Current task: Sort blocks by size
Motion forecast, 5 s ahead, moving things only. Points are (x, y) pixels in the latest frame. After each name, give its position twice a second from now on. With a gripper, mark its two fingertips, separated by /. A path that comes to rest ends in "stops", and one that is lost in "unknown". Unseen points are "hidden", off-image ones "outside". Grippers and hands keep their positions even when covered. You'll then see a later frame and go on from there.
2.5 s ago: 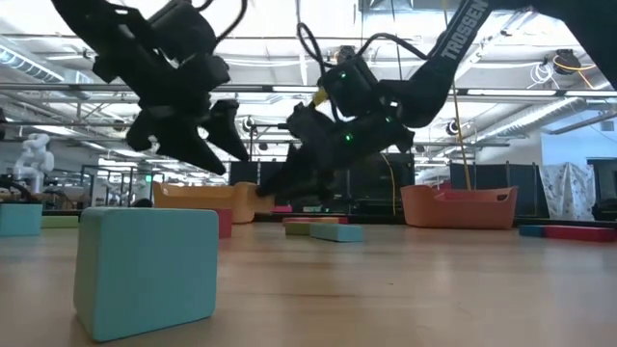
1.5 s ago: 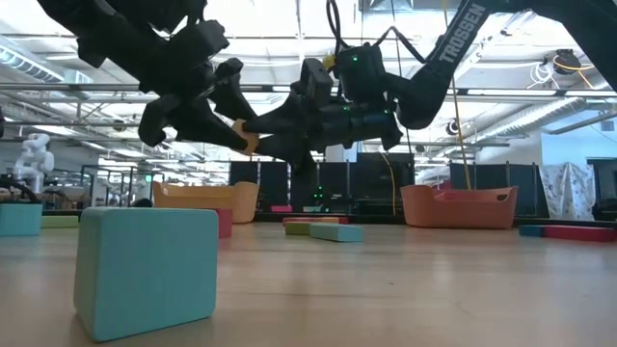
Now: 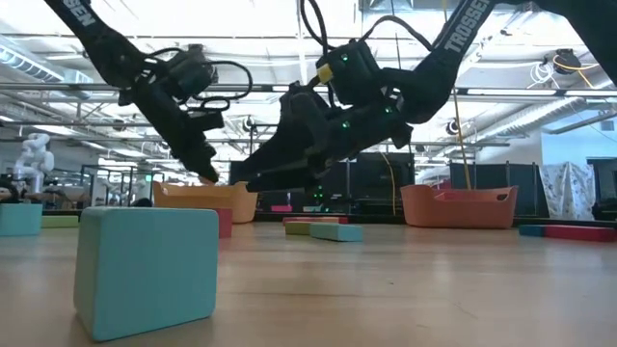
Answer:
red cube: (217, 224) (217, 224) (217, 223) (213, 213) (205, 165) (205, 142) (205, 125) (208, 116) (210, 118) (211, 120) hidden
robot's left gripper: (212, 176)/(216, 181) (203, 173)/(217, 179) (216, 146)/(226, 150) (226, 132)/(222, 138) (220, 132)/(203, 140) (217, 128)/(193, 137) (214, 127)/(188, 135) (227, 114)/(204, 121) (223, 120)/(209, 127) (222, 131)/(216, 137) (214, 148)/(217, 153)
robot's right gripper: (238, 170)/(247, 188) (229, 182)/(242, 193) (201, 228)/(217, 232) (210, 234)/(216, 235) (199, 165)/(202, 176) (201, 134)/(202, 148) (201, 118)/(202, 132) (201, 111)/(201, 125) (203, 106)/(203, 122) (205, 120)/(212, 153) (208, 148)/(219, 176)

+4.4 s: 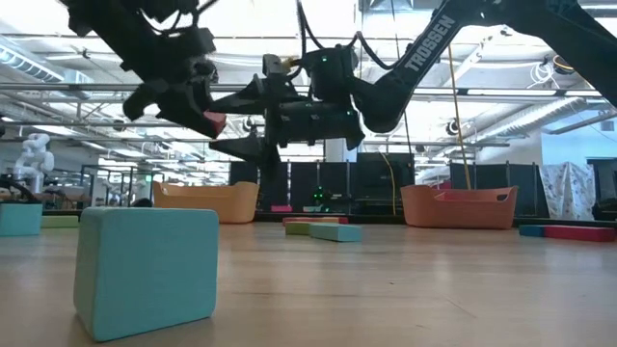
robot's left gripper: (223, 128)/(216, 135) (217, 140)/(219, 144) (192, 192)/(197, 197) (190, 186)/(200, 193) (183, 161)/(186, 162) (134, 159)/(140, 159) (113, 184)/(123, 185) (110, 200)/(122, 203) (103, 211)/(113, 217) (109, 220)/(114, 224) (157, 184)/(162, 187)
robot's right gripper: (205, 108)/(209, 143) (208, 148)/(219, 176) (210, 154)/(220, 182) (211, 158)/(221, 185) (210, 153)/(218, 182) (209, 148)/(215, 180) stops

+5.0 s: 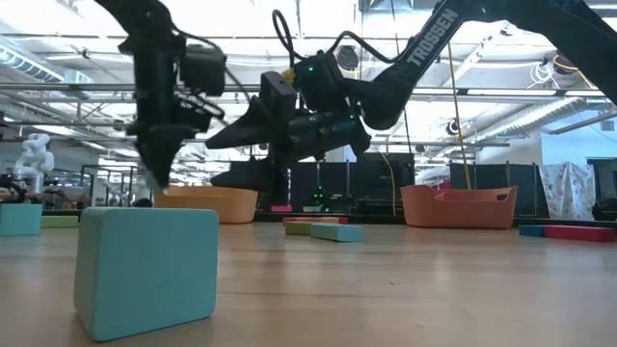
light blue cube: (157, 180) (197, 171) (201, 188) hidden hidden hidden hidden hidden hidden hidden hidden
robot's left gripper: (157, 184)/(162, 187) (200, 177)/(206, 180) (197, 192)/(206, 196) (202, 183)/(212, 187) (197, 161)/(203, 165) (176, 121)/(180, 118) (116, 130)/(115, 124) (48, 172)/(50, 173) (15, 203)/(18, 207) (20, 210)/(22, 213) (36, 210)/(38, 212)
robot's right gripper: (206, 144)/(211, 178) (203, 142)/(208, 177) (203, 142)/(207, 177) (203, 142)/(207, 176) (204, 147)/(209, 181) (207, 153)/(211, 186) (199, 151)/(204, 186) (192, 146)/(199, 182) stops

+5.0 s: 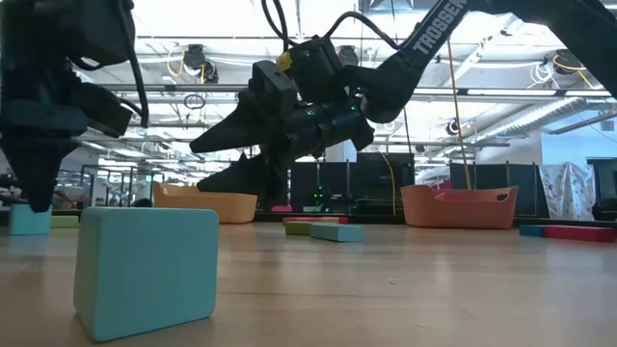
light blue cube: (30, 219) (118, 178) (186, 157) (211, 170) (205, 188) hidden hidden hidden hidden hidden hidden
flat green block: (47, 222) (47, 222) (47, 222) (47, 222) (47, 222) (47, 222) (47, 222) (47, 222) (46, 221) (39, 216) (32, 219)
robot's left gripper: (36, 210)/(38, 212) (112, 177)/(116, 176) (189, 145)/(196, 145) (205, 178)/(213, 178) (200, 184)/(212, 186) (173, 177)/(182, 181) (132, 167)/(135, 170) (69, 188)/(70, 194) (51, 211)/(54, 217) (54, 221)/(60, 228) (58, 224)/(62, 226)

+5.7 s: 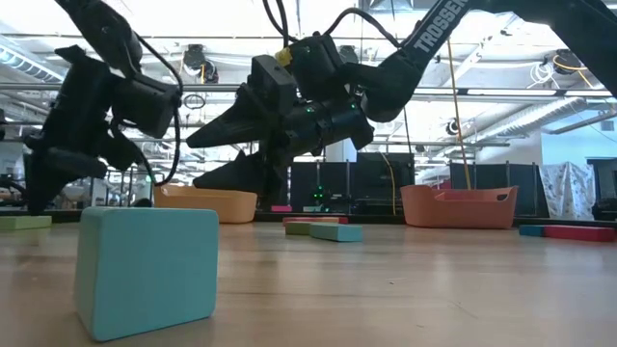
flat green block: (21, 223) hidden hidden hidden hidden (91, 225) (156, 200) (184, 211) (211, 222) (217, 226) (216, 228)
robot's left gripper: (28, 214)/(28, 214) (80, 216)/(80, 216) (123, 190)/(123, 190) (136, 193)/(104, 198) (113, 224)/(66, 231) (103, 232)/(84, 236) (159, 204)/(147, 208) (216, 177)/(209, 177) (232, 200)/(218, 204) (241, 183)/(199, 183) (234, 171)/(131, 175)
robot's right gripper: (189, 142)/(195, 179) (189, 141)/(195, 179) (189, 142)/(195, 180) (190, 145)/(196, 183) (191, 146)/(197, 184) (207, 149)/(216, 181) (319, 210)/(328, 213) (360, 199)/(364, 209) (371, 210)/(377, 219) (371, 208)/(378, 218) (372, 200)/(382, 218)

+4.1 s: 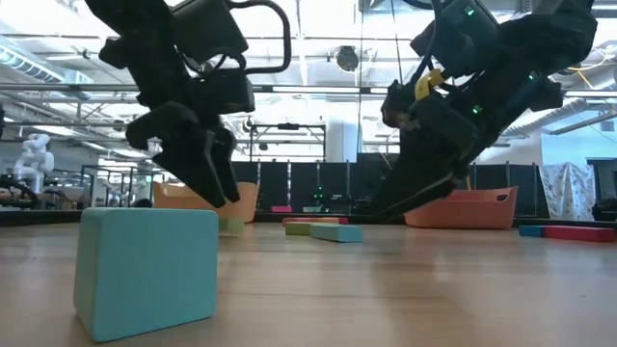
light blue cube: (146, 272) (146, 272) (146, 272) (162, 269) (225, 263) (282, 259) (282, 259) (282, 259) (286, 203) (279, 154) (256, 144)
robot's left gripper: (236, 202)/(222, 207) (247, 162)/(193, 161) (237, 165)/(118, 166) (225, 235)/(45, 276) (231, 266)/(193, 275) (205, 270)/(176, 268) (281, 225)/(188, 185) (322, 258)/(242, 281) (318, 277)/(299, 286) (284, 148)/(288, 145) (259, 154)/(264, 153)
robot's right gripper: (371, 210)/(378, 219) (373, 208)/(380, 219) (374, 197)/(383, 217) (401, 187)/(402, 214) (404, 187)/(403, 214) (428, 191)/(420, 217) (421, 187)/(418, 212) (416, 184)/(414, 209) (416, 184)/(414, 209) (408, 184)/(409, 206) (367, 199)/(376, 212)

